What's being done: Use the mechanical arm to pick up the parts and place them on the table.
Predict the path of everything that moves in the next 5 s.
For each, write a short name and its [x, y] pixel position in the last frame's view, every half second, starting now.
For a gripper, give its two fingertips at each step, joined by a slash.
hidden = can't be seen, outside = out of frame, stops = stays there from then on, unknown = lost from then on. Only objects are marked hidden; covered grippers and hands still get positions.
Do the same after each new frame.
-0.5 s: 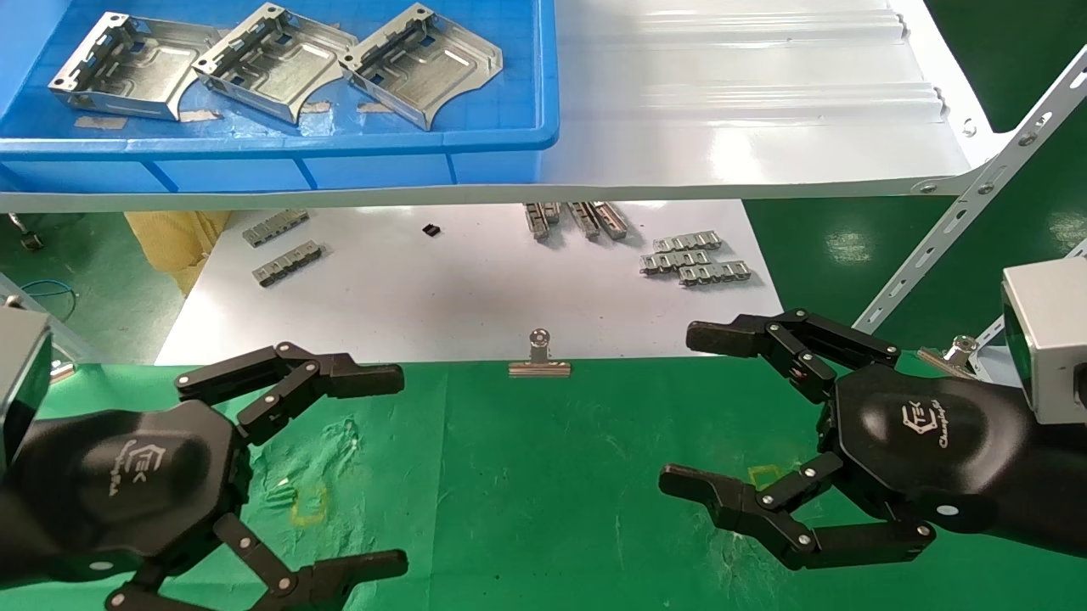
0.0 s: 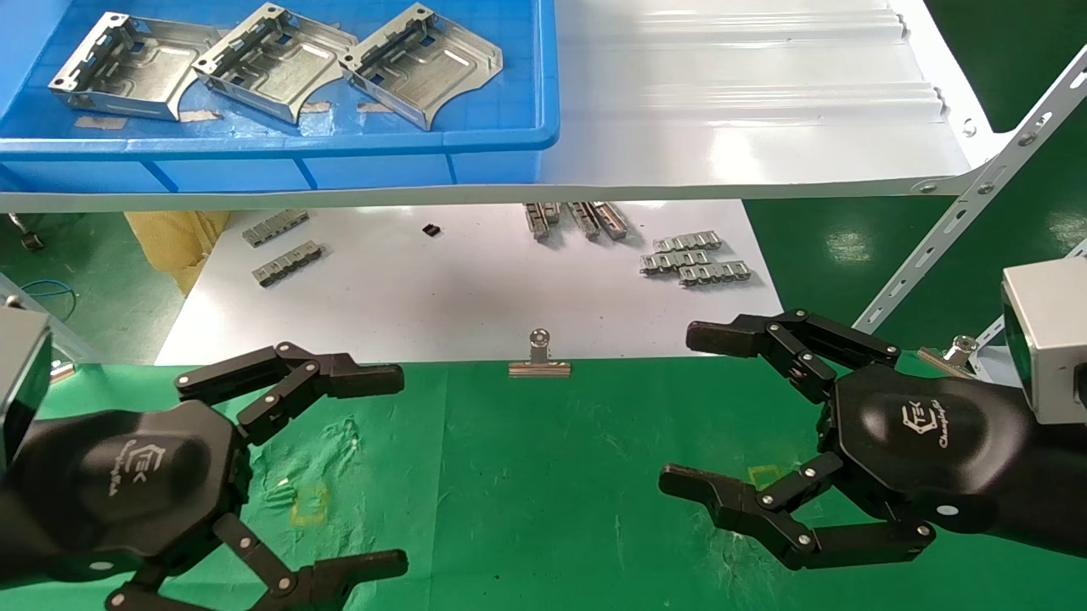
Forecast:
stamped metal bracket: [423, 65] [423, 65] [423, 65] [423, 65] [423, 65] [423, 65] [422, 65] [419, 65] [416, 65] [394, 73] [371, 81]
left gripper: [403, 378]/[406, 562] [394, 253]/[419, 393] [386, 128]/[433, 225] [377, 3]/[447, 56] [390, 11]/[439, 49] [403, 19]/[431, 41] [412, 25]/[424, 35] [411, 23]/[421, 32] [409, 20]/[418, 29] [401, 16]/[408, 26] [392, 11]/[398, 24]
right gripper: [688, 336]/[661, 479] [675, 350]/[655, 455] [663, 364]/[649, 432] [650, 378]/[644, 409] [650, 381]/[644, 405] stops

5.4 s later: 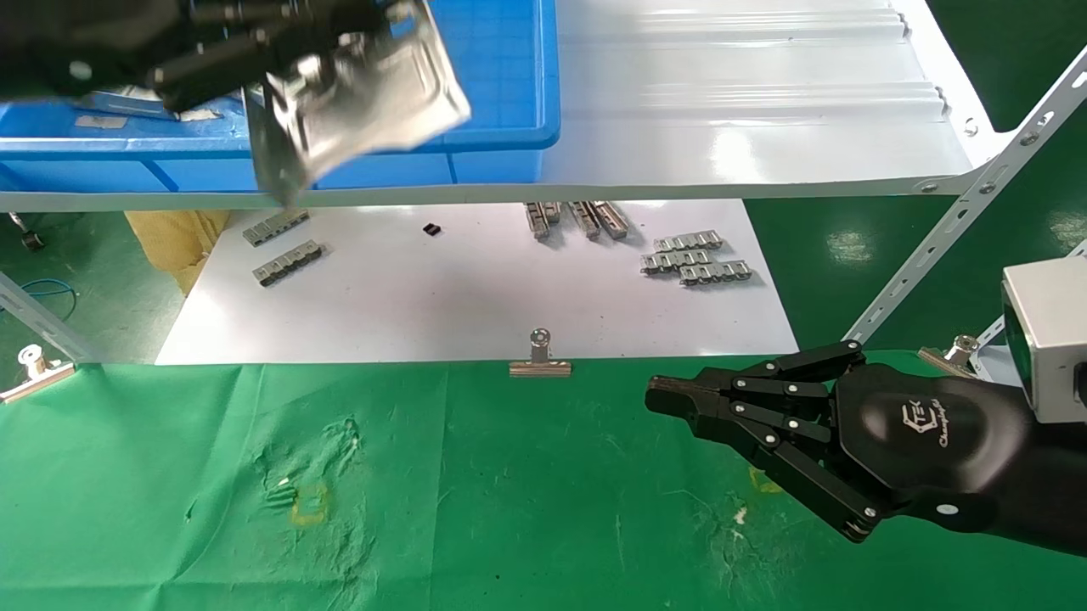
stamped metal bracket: [353, 88] [328, 358] [312, 453] [298, 504] [295, 524] stops
left gripper: [386, 7]/[391, 22] [376, 264]/[382, 302] [361, 368]/[364, 404] [344, 434]/[344, 462] [339, 460]/[339, 484] [334, 438]/[332, 485] [356, 366]/[361, 470] [373, 355]/[379, 486] [387, 363]/[392, 510] [401, 370]/[404, 535] [402, 375]/[405, 549]
right gripper: [649, 387]/[645, 399] [649, 387]/[645, 399] [649, 387]/[645, 399] [649, 387]/[645, 399] [649, 387]/[645, 399] [649, 387]/[645, 399] [649, 386]/[645, 402] [659, 371]/[649, 424] [673, 354]/[654, 451] [686, 336]/[659, 479] [687, 336]/[660, 479]

